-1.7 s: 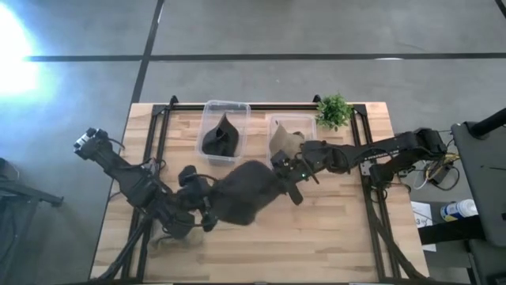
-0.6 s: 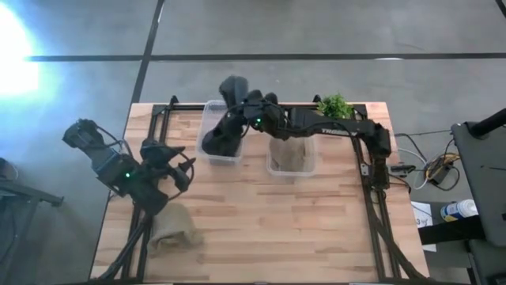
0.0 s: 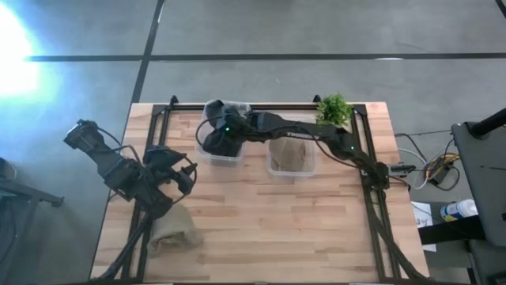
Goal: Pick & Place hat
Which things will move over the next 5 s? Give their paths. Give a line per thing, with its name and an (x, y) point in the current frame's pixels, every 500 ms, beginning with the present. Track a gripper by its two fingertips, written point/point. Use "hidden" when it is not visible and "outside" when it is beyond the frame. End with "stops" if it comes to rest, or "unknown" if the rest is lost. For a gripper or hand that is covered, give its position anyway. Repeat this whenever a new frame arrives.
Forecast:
tan cap: (173, 230) (173, 230) (173, 230) (173, 230) (173, 230) (175, 231) (177, 232) (190, 232) (205, 234) (219, 245) (233, 256)
robot's left gripper: (187, 155)/(197, 164) (187, 165)/(197, 174) (182, 188)/(190, 198) (180, 213)/(185, 227) (171, 227)/(174, 241) (172, 225)/(176, 238) (178, 229)/(178, 229) (195, 230)/(195, 230) (196, 225)/(196, 225) (211, 246)/(211, 246) (223, 258)/(223, 258)
robot's right gripper: (227, 130)/(227, 130) (224, 145)/(226, 143) (217, 144)/(223, 136) (228, 174)/(230, 162) (232, 196)/(233, 184) (234, 201)/(236, 188) (234, 202)/(237, 190) (244, 206)/(248, 195) (236, 212)/(240, 201) (245, 224)/(249, 218) (251, 243)/(253, 240)

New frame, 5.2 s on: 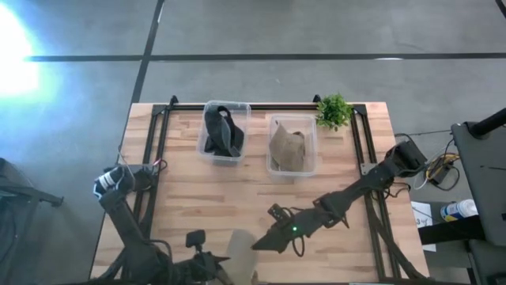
tan cap: (239, 260) (239, 248) (239, 235) (253, 230) (271, 226) (289, 222) (283, 248) (278, 263) (281, 267) (280, 263) (280, 247)
robot's left gripper: (229, 260)/(229, 260) (238, 258)/(238, 258) (234, 242)/(237, 250) (222, 218)/(229, 230) (226, 187)/(235, 197) (231, 158)/(238, 167) (256, 175)/(255, 184) (264, 213)/(261, 221) (265, 220)/(260, 229) (276, 237)/(270, 244) (275, 240)/(275, 241)
robot's right gripper: (253, 247)/(255, 245) (255, 254)/(257, 251) (251, 237)/(251, 237) (268, 178)/(268, 178) (316, 137)/(316, 136) (315, 198)/(315, 198) (314, 236)/(314, 235) (305, 250)/(305, 250) stops

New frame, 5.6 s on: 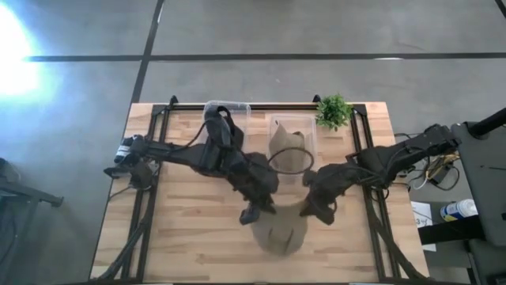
tan cap: (280, 226) (305, 156) (300, 127) (299, 141) (298, 151) stops
robot's left gripper: (275, 210)/(275, 210) (294, 147)/(294, 148) (284, 112)/(284, 112) (282, 134)/(282, 134) (292, 147)/(292, 147) (285, 143)/(291, 149) (272, 155)/(275, 165) (232, 181)/(232, 194) (209, 188)/(204, 198) (197, 169)/(192, 179) (198, 162)/(197, 171)
robot's right gripper: (303, 221)/(303, 213) (325, 168)/(329, 162) (334, 161)/(341, 157) (331, 160)/(339, 156) (326, 165)/(335, 161) (327, 165)/(335, 161) (323, 164)/(325, 153) (325, 156)/(327, 145) (314, 174)/(311, 160) (303, 146)/(303, 134) (297, 146)/(298, 133)

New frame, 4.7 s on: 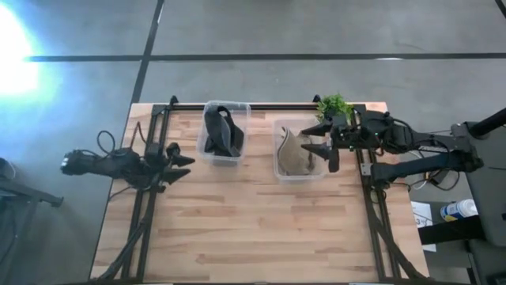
robot's right gripper: (301, 145)/(301, 133) (296, 151)/(295, 139) (298, 154)/(297, 142) (297, 152)/(297, 141) (297, 153)/(296, 142) (304, 152)/(303, 141) (327, 152)/(325, 140) (327, 160)/(324, 148) (324, 168)/(324, 154) (324, 181)/(321, 168) (322, 183)/(319, 170)

